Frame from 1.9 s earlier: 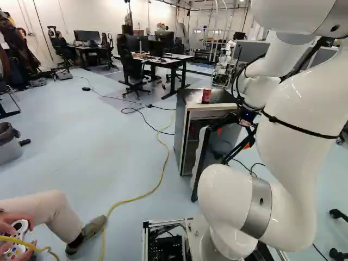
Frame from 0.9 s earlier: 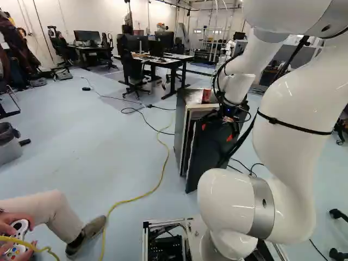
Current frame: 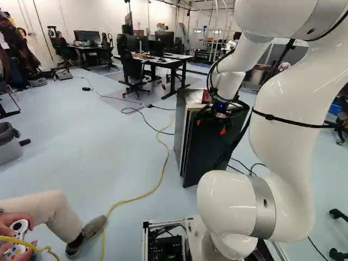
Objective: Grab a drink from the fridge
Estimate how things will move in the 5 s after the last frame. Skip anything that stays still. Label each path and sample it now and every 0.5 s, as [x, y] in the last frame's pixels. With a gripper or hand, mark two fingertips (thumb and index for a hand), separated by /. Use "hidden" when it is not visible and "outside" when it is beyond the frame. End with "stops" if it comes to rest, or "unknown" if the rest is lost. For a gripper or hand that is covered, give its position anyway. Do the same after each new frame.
robot's right gripper: [199, 124]/[220, 132] [199, 122]/[219, 130] [198, 120]/[218, 128] [197, 119]/[217, 126] [197, 118]/[216, 125] [196, 117]/[216, 124] [196, 116]/[215, 123] [195, 119]/[216, 126] [195, 121]/[216, 128] [198, 117]/[219, 124] [200, 111]/[221, 116]

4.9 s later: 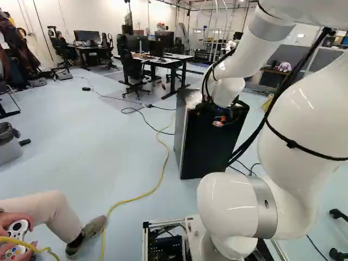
human hand on the right: [14, 244]/[36, 243] [14, 244]/[36, 243] [14, 244]/[36, 243] [12, 244]/[36, 243] [12, 244]/[36, 243] [13, 245]/[36, 243] [13, 245]/[36, 243] [13, 245]/[36, 243] [12, 248]/[36, 242] [11, 251]/[36, 242] [12, 248]/[36, 242]
robot's right gripper: [199, 112]/[221, 118] [202, 103]/[223, 107] [201, 93]/[223, 96] [199, 91]/[220, 93] [197, 96]/[218, 97] [196, 98]/[216, 99] [196, 94]/[215, 95] [198, 93]/[217, 94] [199, 91]/[217, 92] [201, 91]/[215, 92] [204, 90]/[211, 91]

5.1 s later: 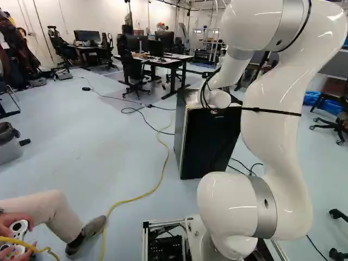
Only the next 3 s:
human hand on the left: [12, 234]/[31, 229] [16, 234]/[32, 231] [10, 230]/[22, 229] [4, 225]/[12, 227] [1, 223]/[8, 227] [3, 226]/[10, 229] [6, 229]/[13, 231]
human hand on the right: [12, 248]/[36, 243] [18, 252]/[39, 246] [13, 250]/[28, 243] [7, 247]/[18, 241] [4, 247]/[13, 241] [2, 251]/[16, 245] [1, 254]/[20, 248]
robot's right gripper: [204, 89]/[211, 90] [205, 85]/[212, 85] [204, 85]/[211, 86] [201, 87]/[208, 87] [197, 91]/[204, 91] [192, 99]/[199, 99] [188, 107]/[196, 107]

